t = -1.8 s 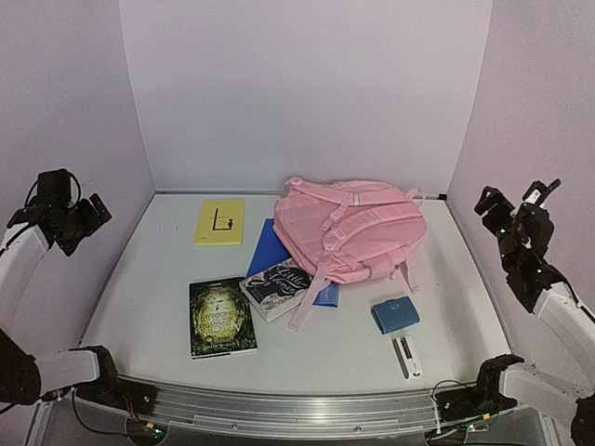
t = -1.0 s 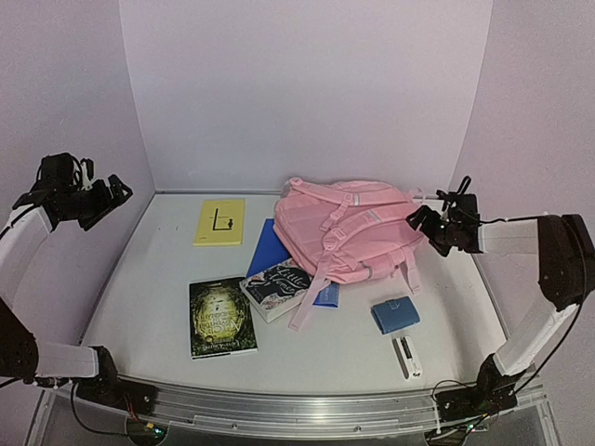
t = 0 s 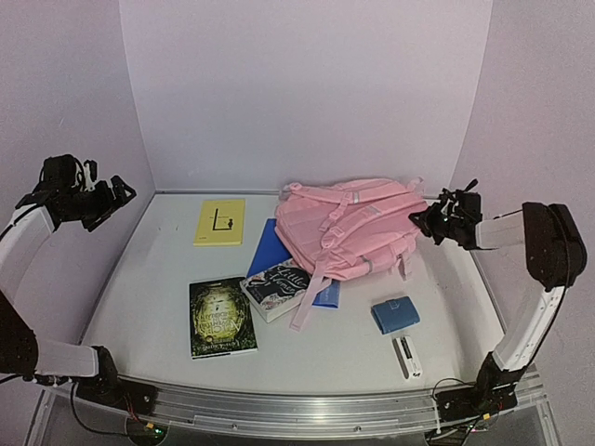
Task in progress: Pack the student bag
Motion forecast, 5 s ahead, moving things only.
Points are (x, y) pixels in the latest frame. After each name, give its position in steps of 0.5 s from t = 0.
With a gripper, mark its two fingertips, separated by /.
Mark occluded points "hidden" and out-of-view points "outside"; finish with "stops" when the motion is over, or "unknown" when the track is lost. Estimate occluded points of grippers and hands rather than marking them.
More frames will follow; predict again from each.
pink backpack: (348, 229) (371, 222) (394, 215) (380, 232) (358, 249) (357, 247) (358, 245) (360, 242) (361, 240) (362, 238) (360, 236)
robot's left gripper: (110, 212)/(135, 193) (111, 212)/(136, 192) (116, 212)/(141, 193) (121, 213)/(146, 197) (165, 226)/(191, 213) (242, 264)/(262, 251) (267, 252)/(283, 242) (271, 237)/(294, 223) (282, 242)/(302, 229) (294, 237)/(296, 236) (297, 220)/(299, 218)
robot's right gripper: (413, 217)/(414, 217) (454, 114)/(454, 115) (398, 167)/(398, 166) (331, 218)/(352, 210) (352, 232)/(382, 235) (365, 296)/(380, 299) (364, 299)/(373, 303) (395, 276)/(403, 280) (384, 290)/(397, 297) (377, 292)/(391, 297) (369, 293)/(379, 296)

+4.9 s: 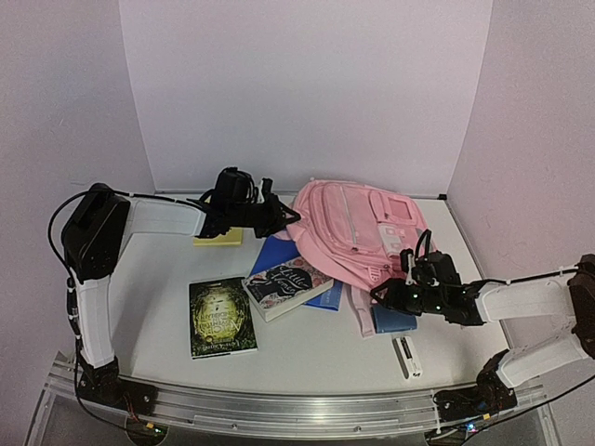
pink backpack: (360, 236) (360, 235) (360, 234) (358, 235) (356, 241) (352, 253) (347, 265) (348, 265) (349, 264) stops
blue wallet: (394, 317) (394, 317) (394, 317) (394, 317) (394, 318) (391, 321) (387, 327) stops
robot's left gripper: (298, 220)/(299, 218) (298, 217)/(299, 215) (297, 217)/(299, 215) (296, 216)/(297, 215) (287, 232)/(289, 230) (284, 240)/(286, 239) (253, 263)/(271, 255) (268, 282)/(291, 287) (280, 285)/(298, 288) (282, 290)/(298, 293) (298, 284)/(310, 288)
robot's right gripper: (372, 293)/(384, 297) (370, 295)/(379, 298) (372, 291)/(381, 296) (375, 295)/(382, 298) (363, 296)/(363, 296) (318, 300)/(318, 300) (306, 277)/(325, 280) (330, 280)/(354, 278) (325, 309)/(340, 301) (332, 299)/(332, 299) (346, 291)/(346, 291)

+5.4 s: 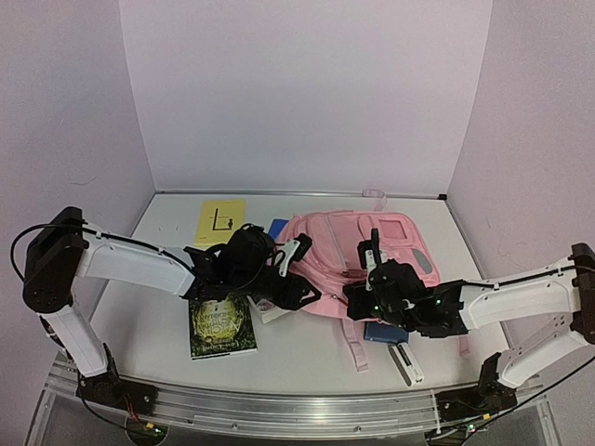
pink backpack: (355, 265) (354, 265) (353, 265) (352, 265) (354, 264) (356, 266) (351, 271) (349, 273) (348, 274) (345, 276) (341, 278)
blue wallet: (387, 327) (387, 327) (387, 327) (387, 327) (385, 328) (381, 332) (376, 336) (375, 337) (375, 337) stops
robot's left gripper: (309, 291)/(320, 296) (316, 299)/(326, 304) (321, 302)/(330, 306) (325, 302)/(326, 303) (305, 291)/(307, 291) (274, 262)/(274, 262) (279, 276)/(280, 276) (277, 279)/(278, 279) (270, 275)/(270, 275) (259, 250)/(259, 250) (270, 250)/(270, 250)
robot's right gripper: (346, 288)/(346, 288) (345, 288)/(345, 288) (341, 290)/(341, 290) (341, 289)/(341, 289) (344, 289)/(344, 289) (345, 286)/(345, 286) (302, 268)/(325, 261) (286, 283)/(305, 273) (295, 278)/(296, 278) (300, 278)/(300, 277) (304, 279)/(305, 279)

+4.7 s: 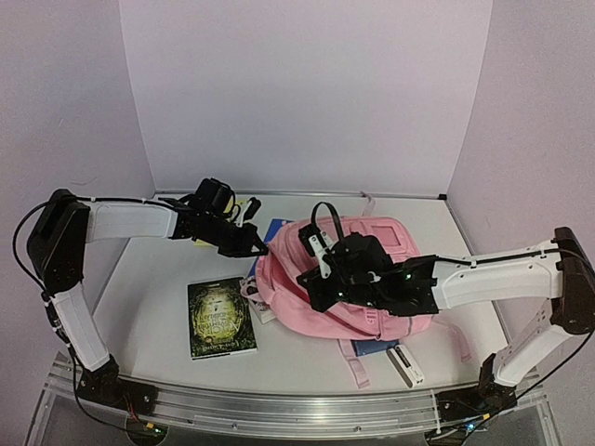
pink backpack: (344, 277) (337, 279) (343, 284) (345, 288) (346, 292) (348, 293) (350, 291) (351, 287) (351, 288) (352, 287) (354, 281)
blue wallet: (374, 338) (368, 338) (373, 341) (375, 343) (379, 344) (383, 342) (386, 339) (389, 335) stops
robot's left gripper: (263, 250)/(264, 250) (256, 252)/(257, 252) (260, 261)/(260, 261) (256, 265)/(257, 265) (261, 260)/(262, 260) (270, 251)/(270, 251) (284, 247)/(285, 247) (288, 237)/(292, 237) (231, 225)/(252, 223) (253, 268)/(277, 264) (276, 279)/(277, 279)
robot's right gripper: (300, 280)/(300, 280) (292, 285)/(311, 276) (259, 279)/(284, 268) (268, 276)/(268, 276) (286, 276)/(287, 276) (295, 279)/(295, 279) (300, 279)/(301, 279) (303, 273)/(303, 273) (315, 261)/(315, 261) (316, 248)/(316, 248) (347, 223)/(348, 223)

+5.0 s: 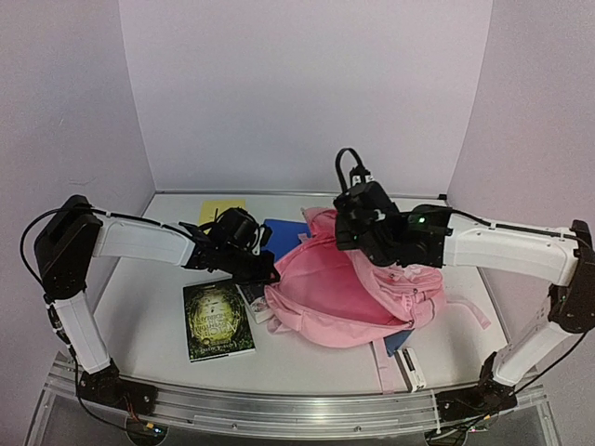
pink backpack: (354, 281) (360, 266) (363, 265) (385, 268) (405, 273) (407, 275) (408, 276) (409, 276) (409, 276) (409, 276) (401, 274)
floral Little Women book: (279, 290) (279, 288) (277, 275) (278, 274) (279, 273) (283, 272) (287, 271) (280, 271) (248, 282) (236, 282) (253, 257)
blue folder: (291, 263) (291, 262) (293, 254) (293, 253) (294, 253) (296, 252) (298, 250) (294, 248) (283, 254) (278, 256) (275, 257)
blue wallet: (390, 334) (391, 334) (390, 334) (405, 336) (420, 337) stops
robot's left gripper: (277, 278)/(278, 278) (277, 257)/(278, 257) (284, 238)/(286, 238) (245, 251)/(267, 244) (231, 268)/(251, 257) (238, 272)/(254, 261) (250, 261)/(255, 257) (240, 264)/(244, 260) (203, 284)/(207, 280) (194, 284)/(198, 280) (206, 248)/(207, 243)
robot's right gripper: (352, 219)/(353, 219) (404, 184)/(405, 184) (384, 202)/(384, 202) (387, 212)/(387, 212) (396, 224)/(396, 225) (395, 230)/(395, 230) (390, 230)/(390, 230) (390, 228)/(390, 228) (389, 229)/(389, 229) (386, 230)/(386, 230) (381, 220)/(381, 220)

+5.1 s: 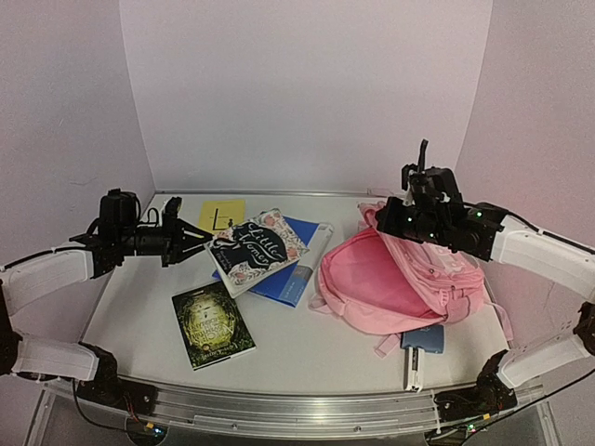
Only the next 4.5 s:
pink backpack: (399, 274) (381, 275) (364, 275) (359, 276) (360, 276) (365, 275) (376, 274) (381, 273) stops
floral Little Women book: (257, 251) (291, 252) (325, 253) (351, 261) (362, 268) (365, 270) (376, 269) (381, 269) stops
blue wallet: (423, 337) (413, 336) (403, 335) (400, 334) (400, 334) (402, 334) (407, 334) stops
robot's left gripper: (209, 242)/(210, 237) (249, 242)/(251, 237) (288, 240)/(290, 234) (321, 249)/(324, 244) (331, 257)/(335, 253) (281, 241)/(301, 231) (220, 292)/(236, 275) (231, 288)/(240, 272) (236, 284)/(243, 272) (235, 275)/(242, 264)
robot's right gripper: (379, 216)/(379, 216) (351, 202)/(352, 202) (326, 205)/(326, 205) (324, 205)/(324, 206) (325, 206)/(325, 206) (346, 210)/(347, 210) (368, 210)/(368, 210) (370, 213)/(371, 213) stops

